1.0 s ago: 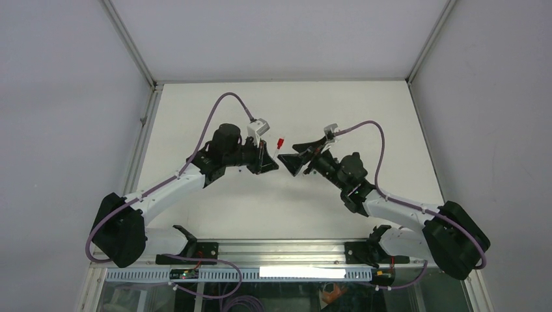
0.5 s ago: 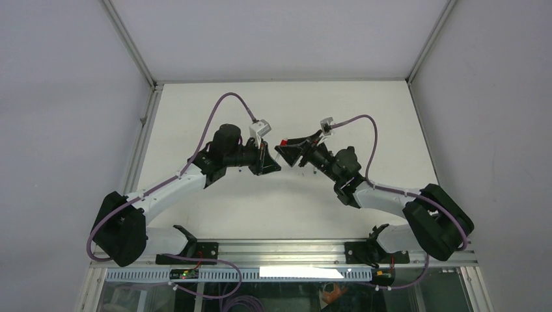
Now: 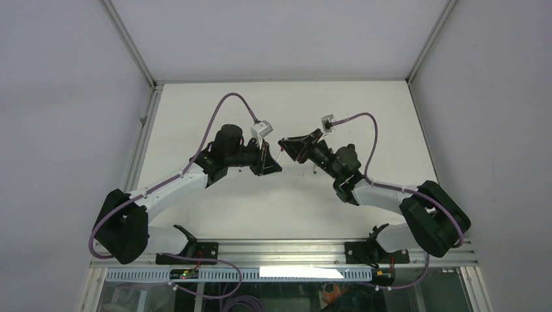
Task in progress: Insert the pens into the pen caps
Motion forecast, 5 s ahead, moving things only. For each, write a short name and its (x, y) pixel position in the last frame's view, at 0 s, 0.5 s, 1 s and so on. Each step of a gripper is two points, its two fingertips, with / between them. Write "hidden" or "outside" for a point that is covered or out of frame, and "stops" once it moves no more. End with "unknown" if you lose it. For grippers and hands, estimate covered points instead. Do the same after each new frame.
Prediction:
white pen with red cap: (279, 154) (278, 153) (276, 150) (271, 152) (265, 154) (262, 153) (260, 152) (257, 153) (251, 156) (254, 164) (263, 164)
robot's left gripper: (281, 168)/(282, 168) (280, 165)/(281, 165) (277, 157)/(278, 158) (270, 158)/(271, 159) (264, 160)/(265, 160) (262, 159)/(263, 160) (259, 155)/(260, 156) (260, 159)/(261, 160) (252, 168)/(253, 168) (253, 175)/(255, 175) (256, 171)/(256, 171)
robot's right gripper: (279, 140)/(281, 139) (280, 138)/(280, 138) (279, 133)/(279, 133) (274, 137)/(275, 137) (268, 140)/(269, 140) (265, 140)/(265, 139) (261, 136)/(262, 136) (261, 138)/(261, 138) (277, 130)/(292, 125) (327, 129)/(343, 131) (329, 136)/(346, 137)

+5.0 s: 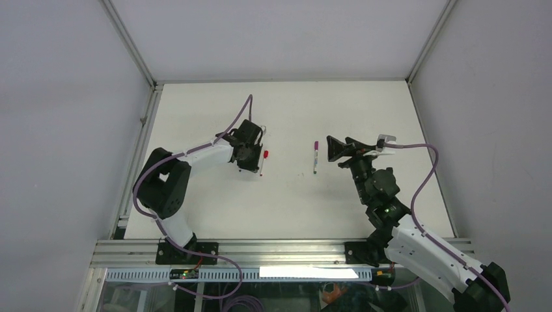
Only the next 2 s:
robot's left gripper: (256, 171)/(257, 171) (247, 168)/(258, 170) (285, 163)/(285, 175) (258, 128)/(274, 138) (222, 115)/(243, 117)
robot's right gripper: (329, 136)/(346, 137) (329, 137)/(346, 138) (318, 143)/(335, 143) (305, 130)/(328, 132) (307, 126)/(332, 128)

